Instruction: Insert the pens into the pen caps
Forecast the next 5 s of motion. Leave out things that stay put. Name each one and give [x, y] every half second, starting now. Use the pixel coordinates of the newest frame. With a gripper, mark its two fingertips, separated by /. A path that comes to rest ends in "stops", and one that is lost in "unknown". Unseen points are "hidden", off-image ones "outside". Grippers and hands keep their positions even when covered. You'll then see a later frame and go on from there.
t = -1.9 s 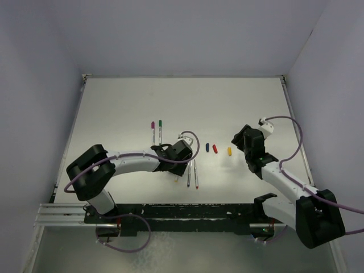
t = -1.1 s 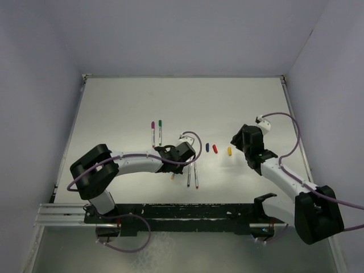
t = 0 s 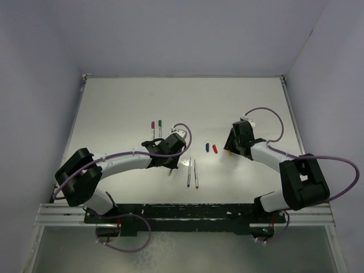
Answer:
white pen with yellow end: [176, 162] [176, 162] [175, 161] [175, 161] [175, 161] [174, 161] [177, 157] [188, 151] [195, 144] stops
yellow pen cap: [229, 151] [229, 151] [229, 151] [228, 151] [226, 151] [225, 151] hidden [210, 121] [202, 120] stops
robot's left gripper: [175, 164]/[175, 164] [175, 164]/[175, 164] [175, 163]/[175, 163] [174, 163]/[174, 163] [174, 162]/[174, 162] [173, 162]/[173, 162] [176, 158]/[176, 158] [187, 152]/[187, 152] [195, 146]/[195, 146] stops
robot's right gripper: [226, 146]/[234, 149] [225, 147]/[233, 149] [228, 148]/[232, 149] [228, 148]/[230, 149] [224, 150]/[228, 150] [225, 150]/[225, 150] [222, 130]/[222, 130] [211, 119]/[211, 119] [203, 118]/[203, 118] stops

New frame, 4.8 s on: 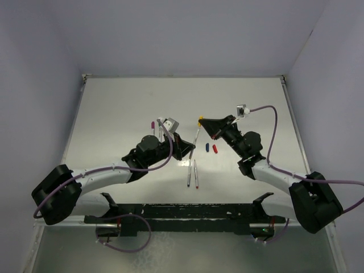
white pen with yellow end: [195, 142] [194, 142] [194, 142] [194, 142] [193, 142] [193, 142] [193, 142] [192, 142] [191, 140] [190, 138] [190, 134]
yellow pen cap: [200, 121] [200, 121] [199, 122] [199, 123] [198, 123] [198, 123] [198, 123] [196, 123] [195, 124] [193, 124] [192, 121]
robot's left gripper: [194, 145]/[194, 145] [193, 144]/[193, 144] [193, 144]/[193, 144] [193, 144]/[193, 144] [193, 144]/[193, 144] [193, 144]/[193, 144] [193, 144]/[193, 144] [192, 145]/[192, 145] [191, 142]/[191, 142] [190, 141]/[190, 141] [190, 136]/[190, 136]
robot's right gripper: [201, 119]/[201, 119] [200, 119]/[200, 119] [199, 120]/[199, 120] [200, 121]/[200, 121] [199, 121]/[199, 121] [198, 121]/[198, 121] [198, 121]/[198, 121] [197, 122]/[197, 122] [196, 122]/[196, 122] [193, 125]/[193, 125] [192, 122]/[192, 122]

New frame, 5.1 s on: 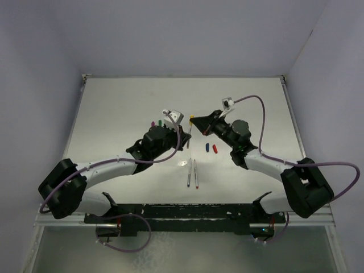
white pen with yellow end: [189, 133] [184, 131] [181, 130] [177, 123] [173, 129] [169, 132] stops
yellow pen cap: [191, 120] [187, 118] [185, 118] [181, 109] hidden hidden hidden hidden [168, 122] stops
robot's left gripper: [190, 134]/[190, 134] [184, 131]/[184, 131] [181, 131]/[181, 131] [178, 125]/[178, 125] [172, 129]/[172, 129] [168, 132]/[169, 132] [166, 132]/[171, 132] [167, 126]/[180, 126] [174, 155]/[186, 159] [179, 166]/[191, 171] [180, 172]/[191, 179]
robot's right gripper: [191, 120]/[191, 120] [186, 119]/[186, 119] [184, 119]/[185, 119] [196, 121]/[205, 120] [201, 125]/[215, 126] [204, 128]/[218, 130] [204, 129]/[220, 131] [210, 129]/[224, 132] [213, 135]/[226, 137] stops

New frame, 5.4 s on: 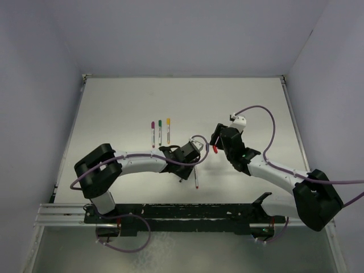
white pen with blue end: [187, 170] [184, 168] [185, 167] [181, 164] [175, 160] [180, 161] stops
robot's left gripper: [182, 173]/[188, 176] [180, 171]/[182, 173] [183, 168]/[183, 168] [172, 168]/[172, 168] [173, 158]/[173, 158] [181, 160]/[181, 160] stops
robot's right gripper: [213, 135]/[225, 137] [213, 135]/[225, 138] [213, 135]/[224, 138] [211, 141]/[218, 142] [206, 141]/[211, 142] [205, 144]/[210, 144] [205, 144]/[210, 144] [207, 143]/[211, 143] [206, 144]/[209, 144] stops

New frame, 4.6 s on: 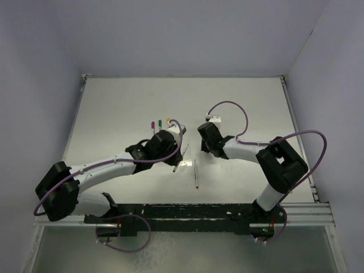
white pen with blue end: [181, 158] [181, 158] [181, 158] [187, 152] [194, 147] [195, 146] [194, 145] stops
robot's left gripper: [182, 158]/[182, 158] [182, 158]/[182, 158] [182, 158]/[182, 158] [187, 152]/[187, 152] [194, 147]/[194, 147] [195, 147]/[195, 147] [194, 145]/[194, 145] stops
robot's right gripper: [204, 146]/[208, 146] [207, 147]/[207, 147] [208, 147]/[208, 147] [207, 126]/[207, 126] [205, 122]/[205, 122] [204, 119]/[204, 119] [203, 119]/[203, 119] [203, 119]/[203, 119] [203, 119]/[203, 119] [201, 120]/[201, 120] [201, 122]/[201, 122]

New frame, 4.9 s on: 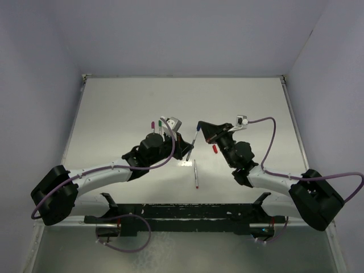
white pen with blue end: [192, 144] [190, 144] [188, 143] [184, 139] [180, 139] [181, 128] [179, 128] [175, 132] stops
blue pen cap: [198, 126] [194, 129] [190, 129] [185, 126] [181, 126] [181, 116] hidden hidden hidden hidden hidden
robot's left gripper: [192, 145]/[192, 145] [191, 144]/[191, 144] [188, 140]/[188, 140] [186, 137]/[186, 137] [179, 136]/[179, 136] [182, 125]/[182, 125] [180, 124]/[180, 124] [175, 132]/[175, 132] [173, 133]/[176, 132] [170, 133]/[179, 132] [169, 129]/[181, 128]
robot's right gripper: [201, 122]/[201, 122] [195, 125]/[195, 125] [190, 125]/[190, 125] [185, 123]/[185, 123] [180, 124]/[180, 124] [188, 123]/[197, 123] [207, 123]/[217, 125] [203, 138]/[211, 138] [196, 152]/[202, 151] [190, 161]/[196, 160] [194, 164]/[194, 164]

